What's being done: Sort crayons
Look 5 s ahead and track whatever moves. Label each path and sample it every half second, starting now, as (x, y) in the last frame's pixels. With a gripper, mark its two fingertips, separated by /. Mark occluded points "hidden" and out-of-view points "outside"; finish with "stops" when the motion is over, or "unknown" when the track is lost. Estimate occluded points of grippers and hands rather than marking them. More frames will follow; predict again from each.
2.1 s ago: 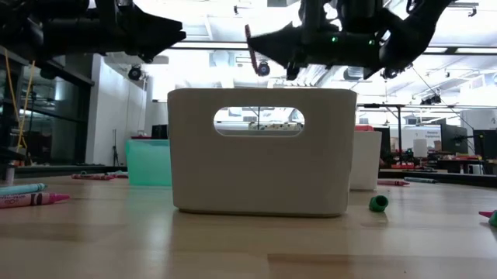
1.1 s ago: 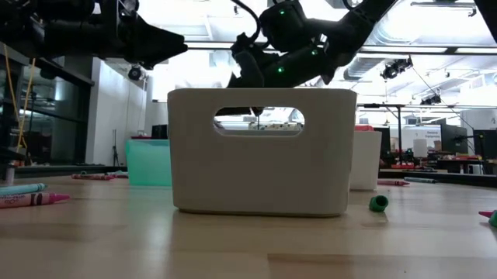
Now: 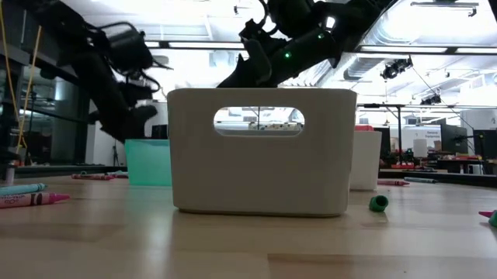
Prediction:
pink crayon: (124, 176) (124, 176) (124, 176) (126, 175) (140, 145) (177, 98) (196, 49) (203, 39) (203, 41) (202, 62) (200, 88)
robot's left gripper: (135, 148)/(144, 150) (122, 148)/(125, 149) (127, 173)/(119, 176) (123, 178)/(121, 179) (128, 152)/(128, 152) (180, 95)/(180, 95) (200, 48)/(200, 48) (206, 46)/(206, 46) (206, 48)/(206, 48) (205, 51)/(205, 51) (199, 94)/(199, 94)
robot's right gripper: (215, 94)/(220, 99) (218, 95)/(223, 99) (222, 100)/(226, 104) (224, 104)/(228, 108) (223, 103)/(228, 107) (247, 90)/(253, 91) (279, 33)/(281, 44) (280, 27)/(280, 39) (281, 33)/(280, 45) stops

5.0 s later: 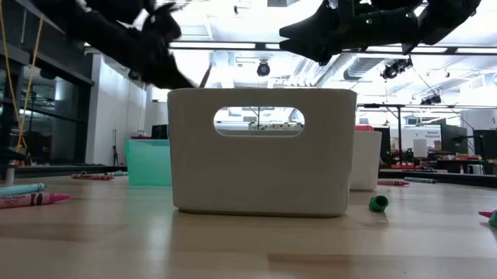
pink crayon: (391, 183) (391, 183) (391, 183) (391, 183) (391, 183) (391, 183) (391, 183) (391, 183) (391, 183) (391, 183) (387, 166)
robot's left gripper: (199, 94)/(199, 94) (189, 136)/(189, 136) (195, 133)/(194, 133) (210, 79)/(209, 76) (205, 57)/(204, 51) stops
robot's right gripper: (281, 33)/(280, 45) (281, 35)/(280, 46) (281, 38)/(281, 49) (281, 41)/(281, 52) (281, 41)/(281, 52) (306, 80)/(318, 84) (378, 149)/(394, 149) (381, 165)/(395, 168) (383, 175)/(396, 177) (391, 190)/(401, 189) (395, 183)/(396, 183)

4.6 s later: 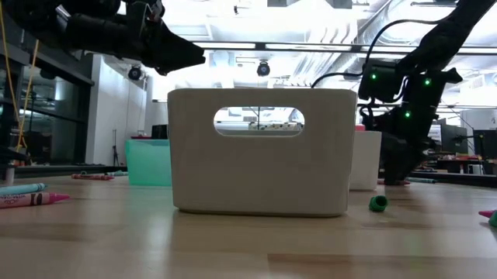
pink crayon: (391, 183) (386, 161) (347, 110) (291, 43) (271, 13) (270, 14) (257, 36) (226, 91) hidden hidden hidden
robot's left gripper: (205, 59)/(203, 52) (204, 58)/(202, 51) (190, 56)/(190, 49) (202, 51)/(202, 45) (202, 51)/(203, 45) (202, 51)/(203, 45) (202, 51)/(203, 45) (202, 48)/(203, 42) (202, 53)/(203, 46) (201, 57)/(202, 50) (200, 66)/(200, 59)
robot's right gripper: (395, 190)/(403, 189) (389, 174)/(389, 174) (332, 108)/(332, 108) (289, 44)/(289, 44) (270, 20)/(270, 21) (270, 21)/(270, 21) (270, 21)/(270, 21) (221, 99)/(221, 99) (211, 116)/(211, 117) (217, 106)/(220, 106) (291, 72)/(297, 70)

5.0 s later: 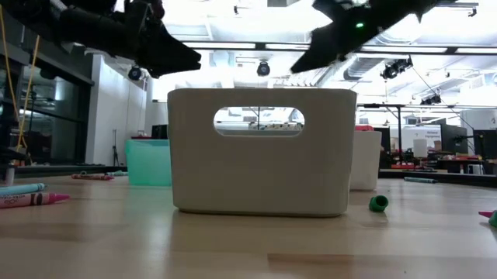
pink crayon: (28, 200) (28, 200) (28, 200) (28, 200) (27, 199) (34, 183) (57, 145) (152, 89) hidden (250, 104) (275, 66)
robot's left gripper: (200, 66)/(200, 59) (175, 83)/(176, 67) (102, 122)/(101, 108) (53, 181)/(47, 183) (39, 206)/(32, 215) (62, 189)/(62, 189) (105, 144)/(105, 144) (191, 72)/(191, 72) (212, 100)/(212, 100) (267, 85)/(267, 85) (283, 44)/(283, 44)
robot's right gripper: (291, 72)/(297, 70) (321, 40)/(326, 46) (328, 47)/(331, 59) (327, 44)/(330, 56) (326, 42)/(329, 54) (326, 42)/(329, 54) (326, 42)/(329, 54) (327, 43)/(330, 55) (327, 43)/(330, 55) (328, 46)/(331, 58) (331, 49)/(333, 60)

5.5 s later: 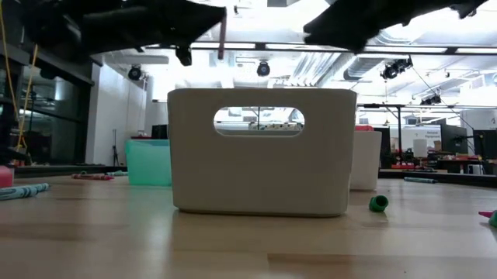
pink crayon: (223, 33) (220, 31) (219, 36) (219, 44) hidden hidden hidden hidden hidden hidden hidden
robot's left gripper: (225, 14)/(225, 14) (221, 9)/(221, 9) (221, 9)/(221, 9) (221, 73)/(221, 73) (208, 120)/(208, 120) (206, 120)/(206, 120) (202, 115)/(206, 116) (225, 57)/(225, 48) (213, 44)/(210, 33) stops
robot's right gripper: (304, 30)/(305, 40) (279, 22)/(282, 30) (279, 21)/(281, 29) (281, 32)/(282, 40) (282, 41)/(285, 47) (282, 43)/(285, 48) (282, 43)/(285, 49) (282, 42)/(285, 49) (281, 38)/(284, 45) (290, 14)/(287, 38) outside

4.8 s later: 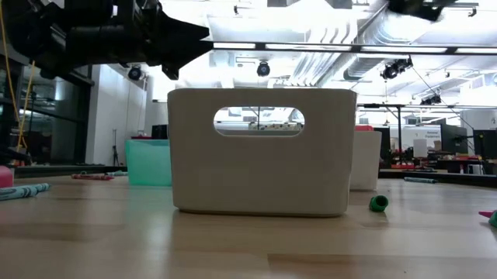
pink crayon: (491, 215) (491, 215) (491, 215) (489, 215) (485, 212) (480, 210) (475, 207) (458, 126) (456, 113) (401, 96) (310, 51)
robot's left gripper: (213, 45)/(210, 34) (213, 46)/(210, 35) (213, 53)/(210, 43) (213, 54)/(210, 45) (213, 54)/(210, 45) (213, 56)/(210, 47) (213, 57)/(210, 47) (213, 56)/(210, 46) (213, 55)/(210, 45) (213, 50)/(210, 41) (218, 39)/(216, 29)
robot's right gripper: outside/(384, 7) outside outside outside outside outside outside (488, 129)/(488, 129) outside (322, 80)/(322, 80) (273, 44)/(273, 44)

